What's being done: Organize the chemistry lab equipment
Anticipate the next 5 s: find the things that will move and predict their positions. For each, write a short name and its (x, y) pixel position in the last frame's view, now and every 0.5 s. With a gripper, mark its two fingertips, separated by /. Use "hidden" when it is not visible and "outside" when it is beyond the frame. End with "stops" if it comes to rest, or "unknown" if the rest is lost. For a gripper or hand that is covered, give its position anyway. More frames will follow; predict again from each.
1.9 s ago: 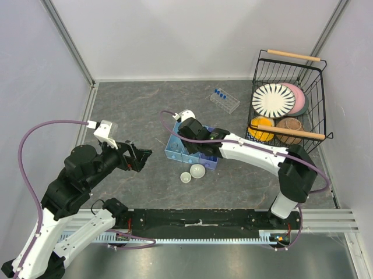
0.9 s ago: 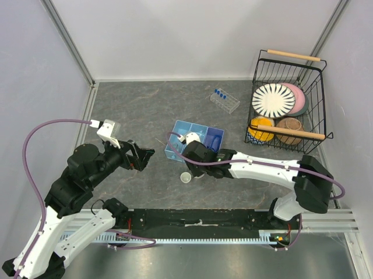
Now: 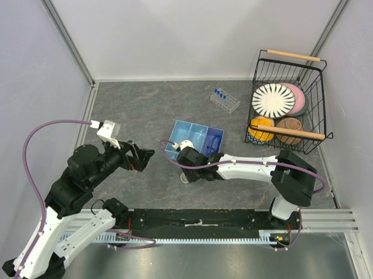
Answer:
small white crucible cup: (185, 178) (184, 179) (182, 160) (186, 139) (195, 125) (196, 132) (197, 136) stops
robot's left gripper: (135, 144)/(154, 150) (135, 144)/(154, 150) (135, 144)/(153, 150) (135, 144)/(154, 150) (137, 144)/(155, 151) (140, 146)/(158, 152) (141, 146)/(159, 153) (142, 146)/(160, 153) (145, 144)/(163, 151) (148, 147)/(165, 153) (148, 151)/(164, 156)
robot's right gripper: (187, 177)/(191, 175) (188, 176)/(188, 176) (185, 174)/(185, 174) (196, 130)/(196, 130) (198, 123)/(198, 123) (200, 128)/(200, 128) (201, 135)/(201, 135) (198, 134)/(202, 133) (202, 134)/(207, 133) (211, 167)/(218, 167) (205, 174)/(212, 176)

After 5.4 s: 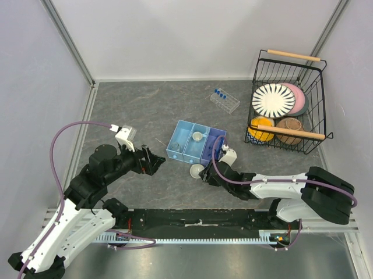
white evaporating dish: (198, 171) (198, 171) (189, 172) (182, 164) (182, 143) (186, 128) (187, 126) (184, 130) (183, 134) stops
robot's right gripper: (200, 173)/(207, 175) (202, 174)/(205, 175) (201, 174)/(201, 174) (190, 168)/(190, 168) (192, 139)/(192, 139) (190, 120)/(190, 120) (191, 121)/(191, 121) (187, 126)/(187, 126) (185, 131)/(185, 131) stops

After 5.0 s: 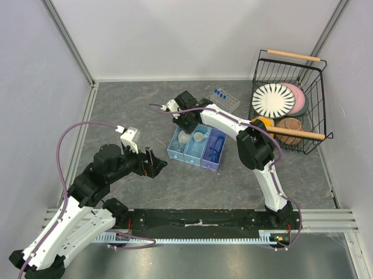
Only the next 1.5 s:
robot's left gripper: (150, 156)/(166, 162) (151, 156)/(167, 162) (151, 150)/(168, 155) (147, 138)/(166, 141)
robot's right gripper: (186, 133)/(188, 131) (185, 118)/(188, 114) (197, 100)/(215, 88) (233, 95)/(257, 92)

